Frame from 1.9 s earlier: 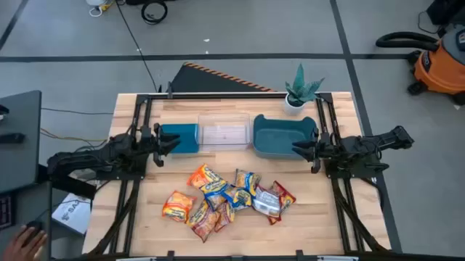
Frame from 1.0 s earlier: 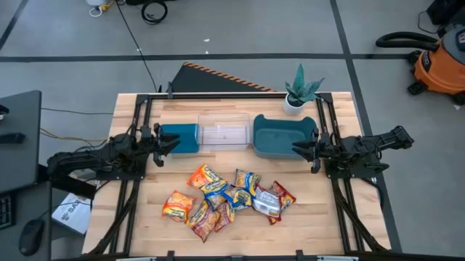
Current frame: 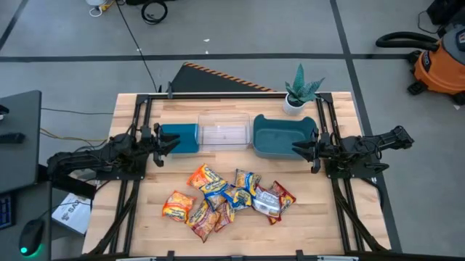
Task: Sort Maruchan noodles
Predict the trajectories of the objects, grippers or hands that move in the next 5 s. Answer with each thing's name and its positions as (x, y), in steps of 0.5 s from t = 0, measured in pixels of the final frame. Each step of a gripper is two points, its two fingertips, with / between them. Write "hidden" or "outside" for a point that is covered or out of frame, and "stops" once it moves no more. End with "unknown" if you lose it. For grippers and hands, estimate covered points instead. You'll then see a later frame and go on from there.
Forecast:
blue Maruchan noodle packet: (216, 194) (216, 194) (216, 194) (216, 194) (216, 194) (216, 194) (216, 194) (216, 193) (221, 178) (239, 135) (234, 133)
robot's left gripper: (181, 136)/(181, 141) (181, 136)/(181, 141) (180, 135)/(181, 140) (184, 141)/(183, 146) (197, 169)/(196, 175) (211, 174)/(212, 181) (221, 177)/(223, 185) (219, 179)/(220, 183) (222, 170)/(222, 171) (234, 124)/(234, 125) (235, 122)/(235, 122)

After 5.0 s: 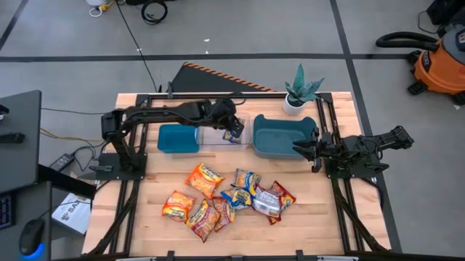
blue Maruchan noodle packet: (247, 182) (247, 182) (247, 182) (247, 182) (247, 182) (247, 182) (247, 184) (246, 182) (239, 154) (233, 130) (233, 131)
robot's left gripper: (235, 122)/(235, 122) (237, 125)/(238, 125) (232, 127)/(235, 130) (238, 161)/(238, 167) (244, 174)/(245, 181) (245, 183)/(245, 190) (243, 183)/(242, 188) (242, 178)/(242, 179) (241, 144)/(242, 144) (229, 116)/(229, 116) (231, 124)/(231, 124)

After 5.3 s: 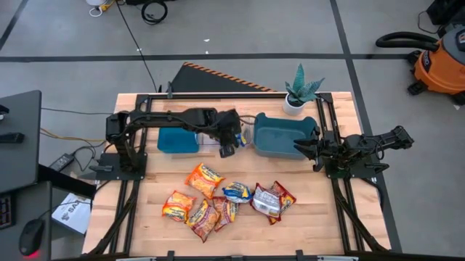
blue Maruchan noodle packet: (238, 193) (238, 193) (238, 193) (239, 193) (239, 193) (232, 178) (222, 147) (217, 131) (211, 132) stops
robot's left gripper: (232, 136)/(233, 141) (232, 157)/(233, 165) (229, 184)/(230, 193) (227, 189)/(227, 198) (225, 187)/(225, 193) (223, 178)/(223, 178) (223, 130)/(223, 130) (215, 97)/(215, 98) (205, 130)/(205, 130) (212, 143)/(214, 149) (203, 131)/(206, 136)

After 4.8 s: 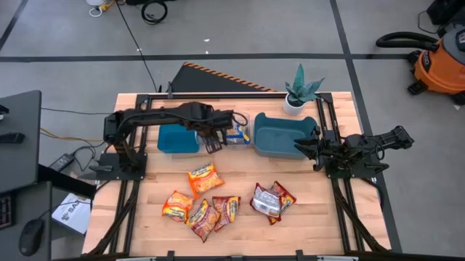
orange Maruchan noodle packet: (206, 179) (206, 179) (206, 179) (206, 179) (206, 179) (206, 179) (206, 179) (204, 177) (203, 176) (208, 173) (221, 168)
robot's left gripper: (210, 130)/(212, 136) (203, 129)/(205, 135) (228, 123)/(231, 130) (233, 133)/(234, 139) (219, 169)/(220, 176) (187, 177)/(189, 184) (183, 170)/(183, 176) (188, 171)/(189, 177) (188, 174)/(188, 174) (183, 157)/(183, 157) (183, 152)/(183, 152)

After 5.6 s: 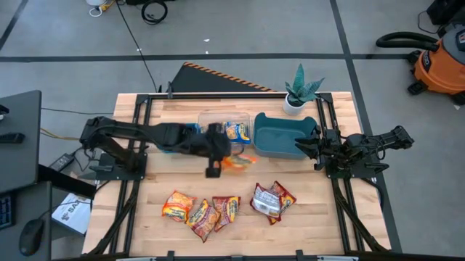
orange Maruchan noodle packet: (237, 162) (267, 126) (280, 124) (268, 130) stops
orange Maruchan noodle packet: (179, 207) (179, 207) (179, 207) (179, 207) (179, 207) (179, 207) (179, 207) (178, 207) (176, 207) (182, 202) (213, 176)
robot's left gripper: (231, 152)/(231, 152) (262, 116)/(262, 116) (280, 116)/(280, 116) (264, 121)/(266, 127) (240, 162)/(238, 170) (210, 186)/(210, 193) (195, 192)/(196, 198) (193, 196)/(195, 202) (192, 198)/(193, 201) (194, 196)/(195, 196) (230, 173)/(230, 174)

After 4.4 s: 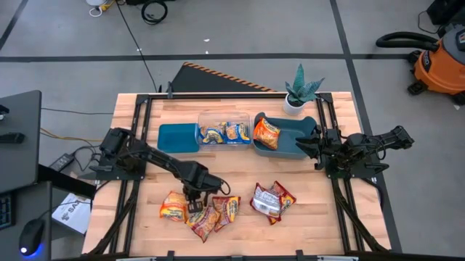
orange Maruchan noodle packet: (176, 207) (207, 181) (238, 156) (270, 131) (269, 133) (269, 135) stops
robot's left gripper: (192, 198)/(192, 199) (223, 179)/(223, 179) (257, 147)/(257, 147) (274, 119)/(274, 120) (273, 118)/(273, 118) (273, 128)/(273, 128) (274, 123)/(276, 132) (246, 168)/(245, 176) (231, 182)/(230, 191) (222, 189)/(222, 195) (224, 197)/(223, 204)

